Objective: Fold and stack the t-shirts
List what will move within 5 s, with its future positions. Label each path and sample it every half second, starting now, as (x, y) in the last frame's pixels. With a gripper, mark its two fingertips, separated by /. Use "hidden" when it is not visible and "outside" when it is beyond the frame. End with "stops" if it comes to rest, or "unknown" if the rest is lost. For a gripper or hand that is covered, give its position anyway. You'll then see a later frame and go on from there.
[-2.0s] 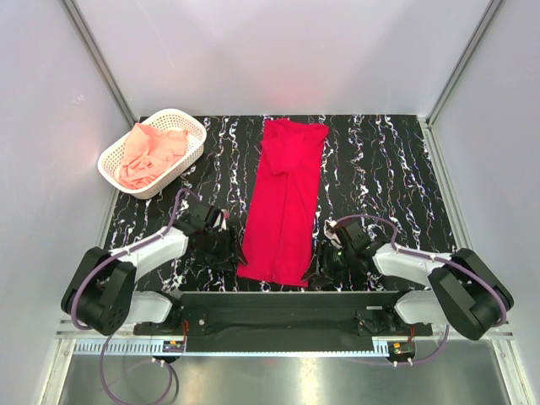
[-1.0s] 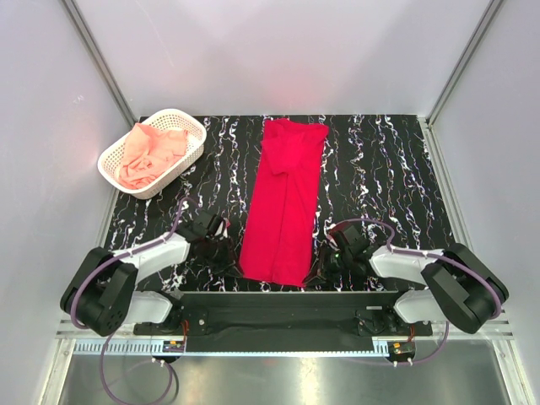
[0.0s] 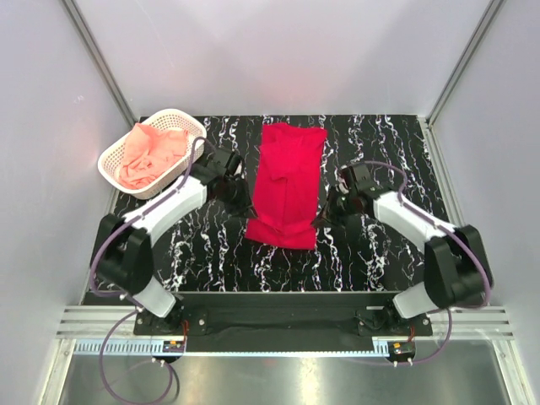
red t-shirt: (287, 187) (287, 182) (287, 179) (287, 177) (289, 175) (289, 175) (289, 175) (287, 187) (281, 210) (277, 219) (277, 219)
robot's left gripper: (256, 216)/(256, 216) (256, 192)/(256, 192) (258, 191)/(258, 191) (259, 179)/(259, 178) (256, 180)/(263, 176) (245, 180)/(257, 174) (262, 206)/(271, 203) (256, 219)/(264, 216) (246, 264)/(257, 262) (266, 228)/(273, 226) (249, 222)/(256, 220)
robot's right gripper: (313, 225)/(313, 225) (313, 200)/(313, 200) (316, 198)/(316, 198) (316, 189)/(316, 189) (317, 183)/(318, 184) (320, 167)/(331, 175) (310, 219)/(310, 219) (308, 228)/(308, 228) (320, 263)/(322, 264) (305, 225)/(305, 225) (299, 220)/(299, 220)

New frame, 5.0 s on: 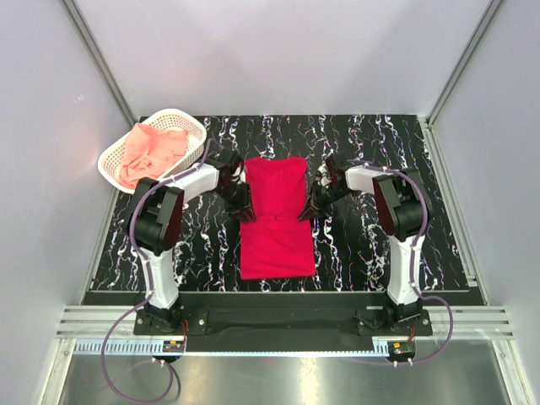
red t-shirt: (277, 219) (278, 218) (278, 218) (278, 218) (278, 218) (278, 218) (278, 219) (279, 217) (279, 210) (279, 205) (278, 201)
robot's left gripper: (249, 222)/(255, 220) (235, 210)/(250, 209) (232, 282)/(249, 275) (240, 280)/(255, 267) (243, 280)/(254, 267) (246, 278)/(253, 270) (246, 272)/(246, 272) (243, 280)/(243, 280) (243, 237)/(243, 237) (249, 198)/(249, 198) (244, 188)/(244, 188)
robot's right gripper: (299, 220)/(299, 220) (313, 210)/(325, 214) (318, 267)/(335, 275) (308, 262)/(319, 272) (310, 264)/(319, 273) (309, 264)/(316, 271) (312, 266)/(312, 266) (314, 277)/(314, 277) (307, 232)/(307, 232) (309, 200)/(309, 200) (307, 190)/(307, 190)

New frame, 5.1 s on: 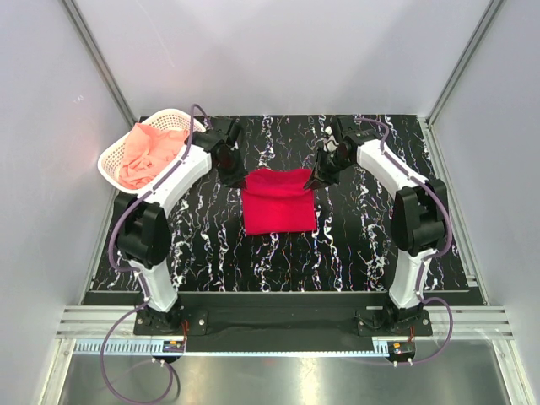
red t-shirt: (278, 201) (280, 196) (280, 194) (279, 188) (280, 185) (280, 183) (280, 180) stops
robot's left gripper: (244, 187)/(244, 187) (247, 180)/(247, 180) (247, 177)/(247, 177) (246, 170)/(246, 170) (249, 161)/(249, 161) (252, 157)/(252, 157) (243, 154)/(252, 149) (250, 145)/(255, 142) (265, 155)/(267, 154) (253, 148)/(254, 147) (248, 147)/(253, 143)
robot's right gripper: (307, 189)/(307, 189) (307, 182)/(307, 182) (306, 179)/(306, 179) (306, 174)/(306, 174) (306, 164)/(306, 164) (305, 163)/(305, 163) (304, 151)/(314, 160) (313, 148)/(317, 151) (291, 157)/(291, 157) (296, 150)/(296, 151) (309, 148)/(311, 152)

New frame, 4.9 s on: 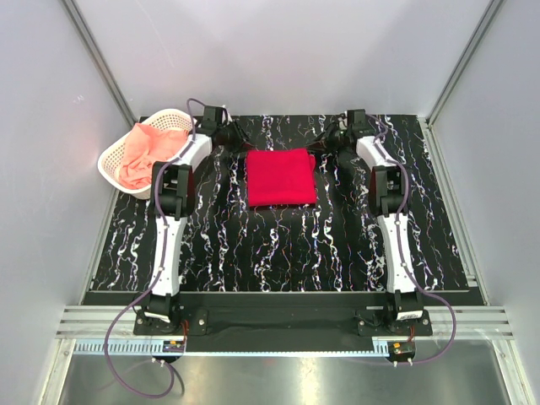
red t-shirt: (281, 177) (281, 177) (281, 177) (281, 177) (281, 181) (299, 193) (317, 205) (341, 217) (381, 235) (393, 243) (398, 240)
robot's left gripper: (249, 148)/(253, 145) (232, 136)/(241, 130) (218, 213)/(229, 208) (218, 214)/(229, 209) (218, 214)/(230, 209) (216, 218)/(227, 213) (213, 226)/(223, 220) (231, 239)/(242, 237) (236, 243)/(245, 242) (239, 246)/(248, 246) (238, 249)/(247, 248)
robot's right gripper: (306, 146)/(307, 148) (314, 150)/(330, 161) (305, 152)/(322, 158) (301, 158)/(317, 162) (295, 166)/(306, 169) (303, 174)/(303, 174) (332, 201)/(332, 201) (374, 207)/(374, 207) (414, 231)/(414, 231) (425, 239)/(425, 239) (432, 233)/(432, 233)

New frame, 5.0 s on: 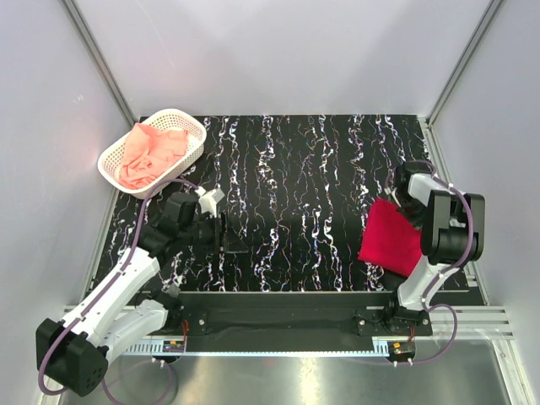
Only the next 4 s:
red t-shirt: (398, 240) (400, 237) (401, 237) (408, 243) (415, 251) stops
robot's left gripper: (238, 249)/(247, 248) (239, 241)/(248, 241) (241, 240)/(250, 239) (241, 242)/(250, 241) (240, 241)/(249, 241) (238, 243)/(248, 242) (227, 233)/(238, 231) (231, 253)/(242, 245) (235, 256)/(246, 245)
robot's right gripper: (432, 233)/(432, 233) (417, 205)/(445, 198) (390, 215)/(392, 215) (395, 243)/(396, 242) (408, 255)/(408, 255) (411, 230)/(411, 230) (374, 197)/(378, 197) (312, 224)/(324, 226) (318, 231)/(335, 241)

